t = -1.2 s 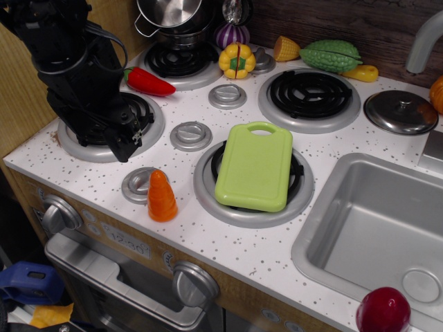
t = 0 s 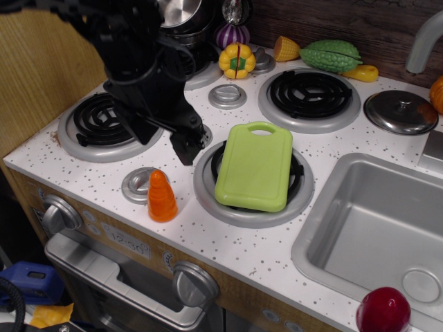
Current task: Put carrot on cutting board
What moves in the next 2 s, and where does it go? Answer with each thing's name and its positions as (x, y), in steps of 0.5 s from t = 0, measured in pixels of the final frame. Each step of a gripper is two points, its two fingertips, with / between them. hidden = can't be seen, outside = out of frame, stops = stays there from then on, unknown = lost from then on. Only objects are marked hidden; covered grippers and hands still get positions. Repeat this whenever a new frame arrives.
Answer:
black robot gripper: (144, 143)/(188, 164) (140, 160)/(181, 181) (138, 176)/(179, 197) (141, 188)/(176, 208) (153, 190)/(170, 200)

